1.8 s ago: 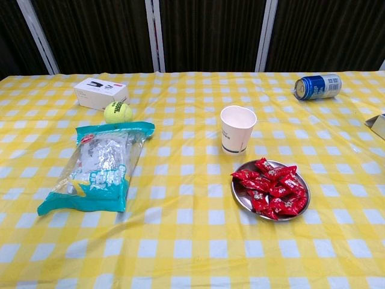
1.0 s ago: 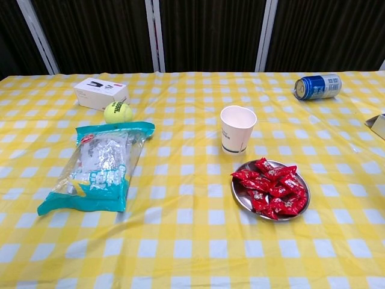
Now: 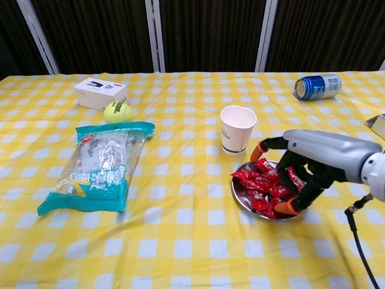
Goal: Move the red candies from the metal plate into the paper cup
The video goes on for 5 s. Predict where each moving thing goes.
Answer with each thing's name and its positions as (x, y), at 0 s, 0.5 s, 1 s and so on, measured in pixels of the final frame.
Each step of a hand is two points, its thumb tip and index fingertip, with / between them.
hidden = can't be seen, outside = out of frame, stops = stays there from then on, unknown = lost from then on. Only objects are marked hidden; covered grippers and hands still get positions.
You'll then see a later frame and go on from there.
red candy: (264, 166) (264, 166) (267, 168) (271, 176) (262, 169) (256, 130) (244, 105) (235, 105) hidden hidden hidden
red candy: (279, 191) (278, 191) (278, 191) (274, 191) (266, 181) (258, 140) (245, 113) (238, 118) hidden hidden hidden
red candy: (283, 207) (282, 206) (281, 204) (287, 204) (294, 206) (291, 207) stops
red candy: (269, 182) (269, 182) (269, 182) (265, 181) (260, 179) stops
red candy: (257, 199) (257, 197) (257, 197) (254, 199) (249, 200) stops
red candy: (256, 184) (255, 184) (255, 184) (250, 185) (243, 185) stops
red candy: (297, 202) (297, 201) (296, 200) (297, 198) (297, 193) (294, 190) stops
red candy: (292, 184) (292, 184) (292, 182) (291, 179) (290, 175) stops
right robot hand: (275, 208)/(252, 160) (275, 209)/(254, 159) (276, 211)/(257, 163) (274, 207)/(264, 177) (263, 188)/(262, 165) (253, 148)/(256, 126) (242, 121)/(245, 101) (239, 119)/(238, 102) (237, 118)/(234, 102) (261, 152)/(248, 123) (282, 186)/(264, 147)

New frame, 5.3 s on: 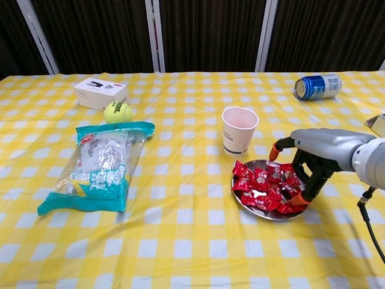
red candy: (291, 207) (287, 202) (278, 187) (268, 153) (247, 109) (237, 113) (238, 125) (239, 129) stops
red candy: (266, 203) (266, 202) (263, 205) (263, 205) (263, 205) (263, 205) (263, 205) (263, 205) (263, 205) (261, 203) (258, 200)
red candy: (249, 198) (248, 195) (247, 195) (247, 195) (247, 195) (247, 195) (247, 195) (247, 195) (247, 195) (246, 194) (243, 191)
red candy: (274, 174) (279, 182) (274, 176) (276, 179) stops
red candy: (294, 190) (291, 189) (270, 193) stops
red candy: (242, 170) (245, 167) (247, 163) stops
red candy: (289, 172) (293, 178) (289, 180) (278, 181) stops
right robot hand: (291, 201)/(271, 160) (294, 200)/(284, 174) (285, 185)/(285, 179) (274, 150)/(277, 146) (254, 108)/(256, 103) (243, 111)/(245, 109) (238, 118)/(233, 110) (241, 130)/(231, 107) (261, 175)/(243, 133) (270, 204)/(250, 158) (265, 207)/(248, 165)

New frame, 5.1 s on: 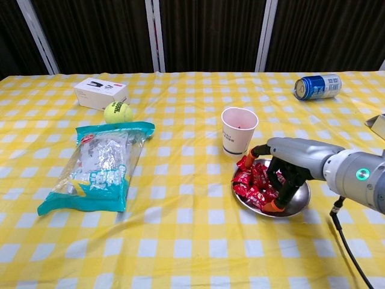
red candy: (257, 199) (252, 185) (252, 164) (247, 113) (244, 110) (243, 122) (242, 128) (242, 128) hidden hidden hidden
red candy: (260, 176) (265, 179) (266, 158) (261, 105) (257, 102) (250, 115) (243, 125) stops
red candy: (242, 190) (244, 185) (257, 180) (260, 179) stops
red candy: (270, 194) (289, 204) stops
red candy: (280, 181) (295, 188) stops
right robot hand: (263, 208)/(247, 167) (259, 188)/(258, 181) (260, 167)/(259, 159) (255, 115)/(255, 107) (252, 112)/(252, 105) (248, 124)/(247, 114) (243, 126)/(239, 109) (258, 142)/(248, 116) (292, 195)/(275, 155) (287, 206)/(272, 167) (286, 210)/(271, 172)

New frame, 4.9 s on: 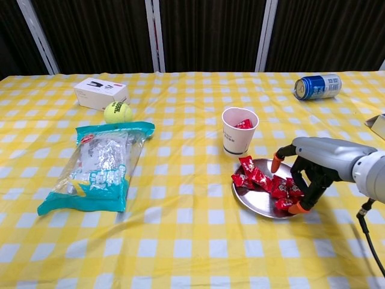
red candy: (261, 179) (263, 178) (268, 181) (270, 184) (265, 173) (252, 126) (240, 110) (235, 117) (234, 123) stops
red candy: (280, 187) (280, 187) (284, 187) (285, 183) (279, 169) (274, 175) stops
red candy: (288, 204) (284, 202) (286, 201) (287, 200) (278, 198) stops
right robot hand: (289, 210)/(273, 172) (279, 211)/(265, 172) (278, 205)/(271, 180) (278, 190)/(278, 184) (274, 174)/(276, 170) (262, 128)/(264, 125) (249, 111)/(251, 108) (244, 115)/(242, 107) (253, 137)/(246, 121) (273, 178)/(262, 153) (283, 204)/(270, 173)

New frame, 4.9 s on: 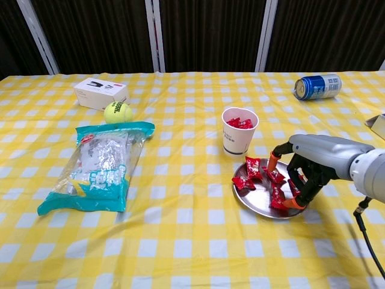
metal plate: (271, 188) (271, 188) (271, 191) (271, 191) (272, 191) (276, 193) stops
red candy: (274, 175) (280, 178) (279, 179) (281, 179) (286, 178) (288, 178) (287, 160) (272, 130) (249, 114) (243, 118) (244, 120)
red candy: (244, 183) (244, 183) (243, 187) (243, 187) (244, 187) (248, 191) stops
red candy: (278, 198) (276, 197) (262, 189) (263, 191) (264, 191) (268, 194) stops
right robot hand: (283, 203)/(270, 171) (280, 208)/(269, 183) (271, 186)/(269, 185) (275, 180)/(272, 186) (282, 177)/(278, 185) (285, 170)/(282, 183) (287, 147)/(284, 163) (275, 115)/(271, 132) (251, 102)/(247, 116) (238, 114)/(234, 110) (259, 147)/(250, 126)

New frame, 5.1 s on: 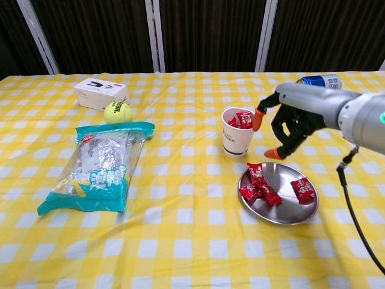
red candy: (250, 192) (250, 192) (251, 192) (254, 183) (259, 144) (252, 100) (236, 99) (236, 113) (231, 117) stops
red candy: (270, 194) (270, 194) (268, 193) (268, 189) (273, 160) (264, 117) (249, 113) (248, 121) stops
right robot hand: (265, 154)/(255, 131) (270, 198)/(259, 169) (262, 199)/(256, 180) (261, 184)/(258, 180) (265, 145)/(262, 143) (258, 102)/(256, 100) (243, 101)/(242, 100) (242, 113)/(241, 113) (239, 113)/(230, 106) (241, 115)/(231, 96) (275, 168)/(264, 146)

